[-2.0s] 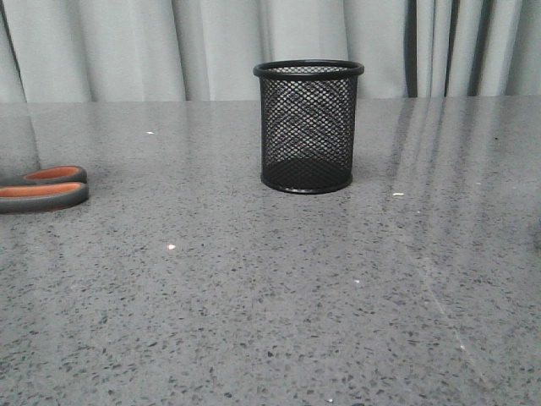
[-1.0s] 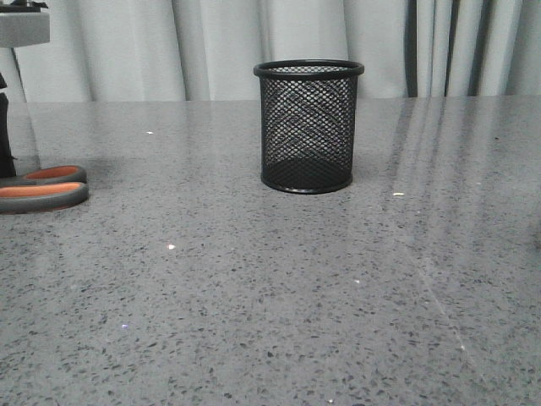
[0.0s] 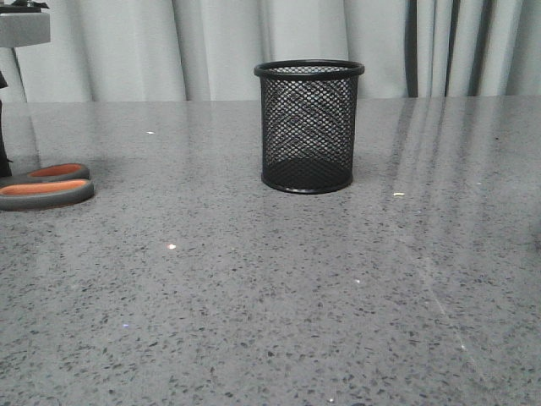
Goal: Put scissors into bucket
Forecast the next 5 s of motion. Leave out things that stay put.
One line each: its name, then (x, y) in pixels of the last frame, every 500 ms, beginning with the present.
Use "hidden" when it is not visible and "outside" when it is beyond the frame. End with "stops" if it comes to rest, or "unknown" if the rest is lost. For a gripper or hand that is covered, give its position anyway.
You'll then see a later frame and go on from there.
grey and orange scissors: (42, 188) (42, 186) (44, 68) hidden hidden hidden hidden hidden hidden (349, 12) (356, 38)

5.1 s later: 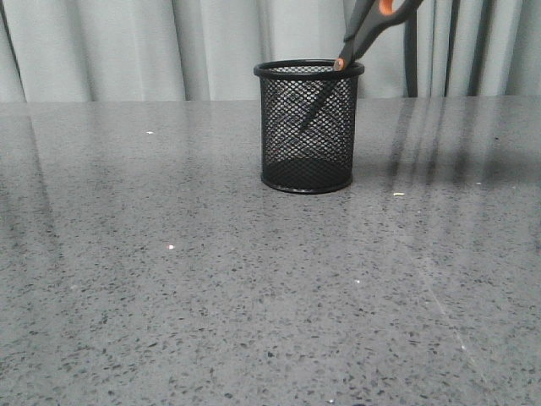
grey and orange scissors: (358, 43) (349, 52) (349, 59) stops

